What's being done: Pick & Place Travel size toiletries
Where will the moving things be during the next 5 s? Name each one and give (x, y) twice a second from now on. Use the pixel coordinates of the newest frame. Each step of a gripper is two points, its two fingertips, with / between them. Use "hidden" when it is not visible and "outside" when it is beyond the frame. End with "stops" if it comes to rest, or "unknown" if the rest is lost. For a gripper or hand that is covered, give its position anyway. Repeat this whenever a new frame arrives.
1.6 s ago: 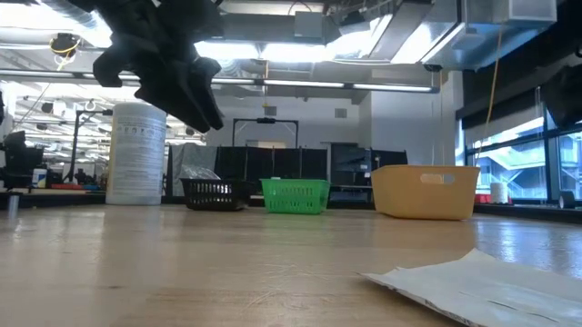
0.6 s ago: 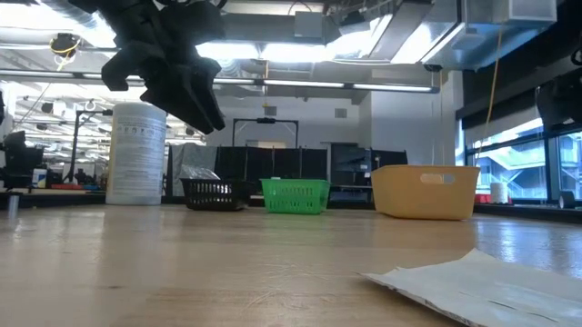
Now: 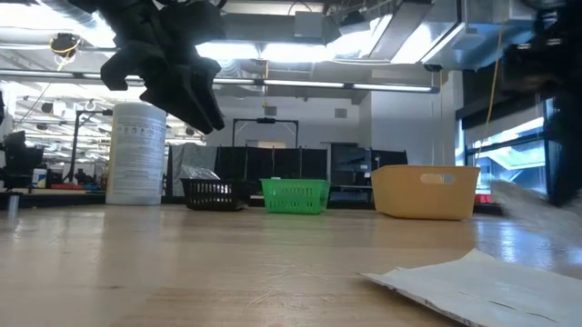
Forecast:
clear printed sachet: (547, 216) (460, 174) (373, 131) (319, 104) (316, 100) (313, 96) (308, 99) (302, 113) (296, 127) (296, 144) (304, 165)
robot's left gripper: (220, 128)/(208, 131) (204, 133)/(189, 137) (201, 141)/(189, 149) (246, 111)/(245, 116) (274, 81)/(277, 73) (288, 87)/(290, 76) (293, 96)/(294, 88) (293, 94)/(293, 94) (282, 121)/(282, 121) (284, 138)/(284, 138) (294, 156)/(294, 156)
robot's right gripper: (556, 204)/(556, 204) (440, 158)/(440, 158) (355, 122)/(355, 122) (335, 106)/(335, 106) (334, 106)/(334, 106) (328, 97)/(328, 97) (328, 96)/(328, 96) (325, 94)/(329, 97) (346, 82)/(356, 91) (351, 85)/(361, 94) (352, 86)/(360, 93)

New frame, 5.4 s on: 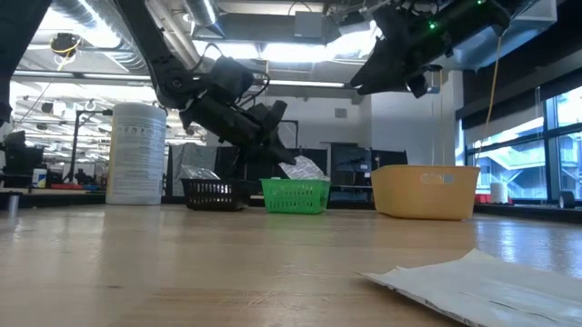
flat white packet: (496, 291) (496, 291) (496, 291) (496, 291) (496, 291) (496, 291) (495, 291) (495, 291) (489, 291) (423, 274) (334, 244)
robot's left gripper: (293, 164)/(294, 163) (290, 166)/(296, 159) (286, 160)/(292, 150) (256, 148)/(260, 141) (254, 134)/(253, 130) (235, 138)/(233, 136) (233, 127)/(231, 125) (227, 127)/(225, 125) (227, 127)/(225, 125) (232, 130)/(230, 128) (213, 127)/(209, 125)
robot's right gripper: (351, 85)/(357, 93) (354, 79)/(358, 87) (381, 66)/(381, 74) (422, 112)/(420, 117) (498, 135)/(497, 136) (528, 191)/(527, 192) (420, 255)/(420, 255) (380, 191)/(380, 192) (501, 218)/(500, 219) (445, 265)/(444, 265) (357, 240)/(357, 240)

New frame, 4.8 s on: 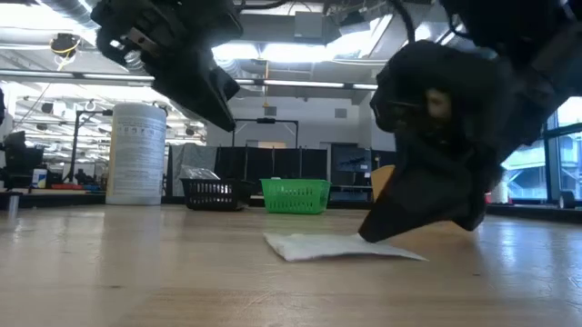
flat white packet: (338, 246) (326, 241) (315, 236) (303, 232) (299, 230) (298, 230) (297, 229) (301, 231) (305, 234) (305, 234) (318, 234)
robot's left gripper: (229, 128)/(226, 127) (195, 129)/(186, 128) (215, 202)/(184, 216) (269, 215)/(240, 237) (263, 226)/(237, 245) (234, 245)/(222, 252) (230, 250)/(230, 250) (224, 230)/(224, 230) (234, 228)/(231, 231) (257, 221)/(238, 237) (270, 234)/(251, 251)
robot's right gripper: (368, 244)/(369, 244) (346, 237)/(346, 237) (340, 235)/(340, 235) (340, 235)/(340, 235) (340, 235)/(340, 235) (337, 232)/(338, 233) (333, 230)/(333, 230) (332, 227)/(334, 229) (332, 222)/(333, 223) stops

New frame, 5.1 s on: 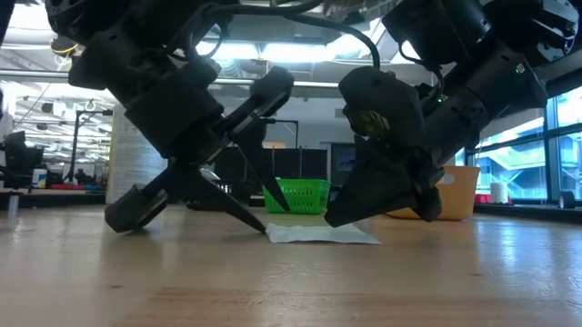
flat white packet: (322, 233) (328, 233) (342, 229) (346, 231) (344, 234) (345, 234) (349, 233) (354, 233) (358, 234) stops
robot's left gripper: (271, 236)/(252, 252) (266, 244)/(260, 249) (278, 234)/(278, 235) (280, 232)/(279, 233) (286, 230)/(271, 244) (283, 234)/(264, 250) (285, 237)/(273, 247) (301, 220)/(291, 231) (294, 227)/(282, 238) (297, 217)/(287, 228) (300, 210)/(296, 215)
robot's right gripper: (329, 220)/(330, 220) (330, 220)/(330, 221) (333, 224)/(334, 225) (337, 227)/(337, 227) (334, 227)/(335, 227) (335, 227)/(335, 227) (333, 225)/(333, 225) (333, 225)/(333, 225) (327, 218)/(327, 218) (332, 195)/(332, 195) (385, 170)/(385, 171)

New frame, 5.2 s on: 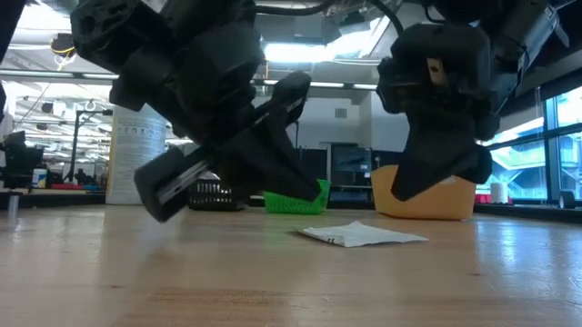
flat white packet: (359, 235) (359, 235) (359, 235) (358, 236) (360, 236) (363, 230) (366, 221) (364, 214) (346, 194) (312, 152) (296, 128)
robot's left gripper: (313, 194)/(312, 196) (322, 225)/(321, 225) (299, 254)/(299, 255) (299, 254)/(299, 254) (303, 252)/(303, 252) (309, 247)/(308, 248) (310, 246)/(310, 246) (308, 226)/(304, 231) (253, 187)/(240, 195) (211, 171)/(196, 175) (186, 146)/(172, 148)
robot's right gripper: (397, 193)/(399, 196) (379, 188)/(394, 204) (369, 210)/(394, 230) (382, 207)/(403, 232) (375, 202)/(395, 227) (375, 223)/(394, 242) (370, 223)/(382, 237) (369, 230)/(369, 230) (355, 205)/(355, 206) (311, 148)/(311, 148) (297, 129)/(297, 129)

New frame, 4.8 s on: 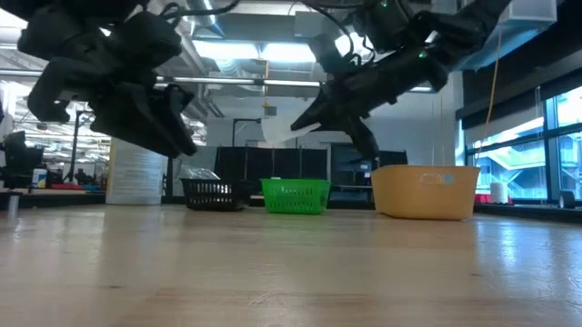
flat white packet: (291, 126) (302, 132) (302, 146) (302, 165) (302, 176) (301, 176) (300, 175) (301, 182) (302, 188) stops
robot's left gripper: (193, 154)/(178, 156) (188, 137)/(174, 139) (188, 137)/(174, 139) (188, 137)/(174, 138) (188, 137)/(174, 138) (188, 137)/(174, 138) (188, 137)/(174, 138) (198, 123)/(185, 123) (202, 69)/(190, 63) (182, 39)/(182, 39) (157, 65)/(157, 65)
robot's right gripper: (293, 130)/(293, 130) (305, 132)/(305, 132) (302, 147)/(302, 147) (304, 169)/(304, 169) (303, 170)/(305, 173) (287, 147)/(299, 169) (285, 141)/(294, 162) (288, 130)/(292, 144) (296, 74)/(296, 78) (339, 46)/(339, 46) (395, 50)/(394, 51)

